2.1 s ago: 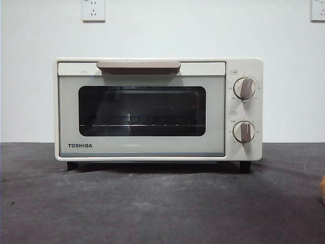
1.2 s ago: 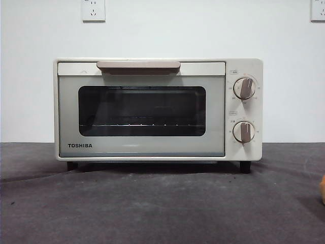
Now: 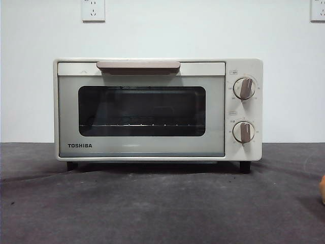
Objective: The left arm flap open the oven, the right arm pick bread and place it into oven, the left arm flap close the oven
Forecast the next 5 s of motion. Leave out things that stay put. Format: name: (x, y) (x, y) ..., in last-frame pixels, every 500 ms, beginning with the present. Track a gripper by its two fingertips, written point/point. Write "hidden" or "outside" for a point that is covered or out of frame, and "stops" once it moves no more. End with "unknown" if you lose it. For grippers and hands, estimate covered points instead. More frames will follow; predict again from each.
golden bread roll: (323, 190) (323, 190) (323, 190) (323, 190) (323, 162) (321, 80) hidden hidden hidden hidden hidden
left gripper: outside outside outside outside outside outside (124, 27)/(128, 23) (133, 48)/(137, 44) (135, 61)/(140, 58) (135, 66)/(139, 62) (136, 76)/(140, 72)
right gripper: outside outside outside (324, 196)/(324, 196) (324, 164)/(324, 164) outside outside outside outside outside outside

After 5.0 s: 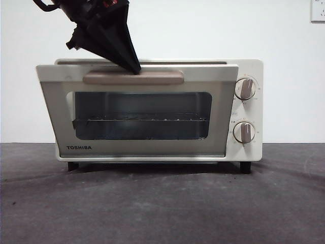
golden bread roll: hidden hidden hidden (315, 3) (204, 48) (169, 92) (165, 107) (167, 110) (167, 117) stops
oven door with window and brown handle: (139, 109) (136, 131) (134, 175) stops
left gripper: (136, 74)/(141, 70) (131, 135)/(136, 131) (123, 156)/(129, 151) (78, 66)/(87, 59) outside outside outside outside outside outside outside
right gripper: outside outside outside outside (181, 35)/(199, 54) (167, 77)/(183, 90) (163, 93)/(179, 105) (155, 96)/(182, 113) (149, 88)/(186, 110) (163, 52)/(205, 72) (213, 0)/(254, 10)

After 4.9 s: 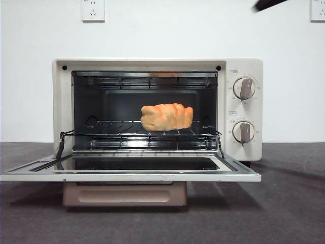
golden bread roll: (167, 117) (167, 117) (167, 117) (167, 115) (167, 110) (168, 111) stops
oven door with window and brown handle: (134, 174) (134, 174) (134, 174) (134, 164) (135, 139) (140, 114) (142, 109) stops
left gripper: outside (24, 79)/(28, 75) outside outside (25, 145)/(28, 141) (45, 92)/(47, 90) (57, 52)/(59, 49) outside outside outside outside

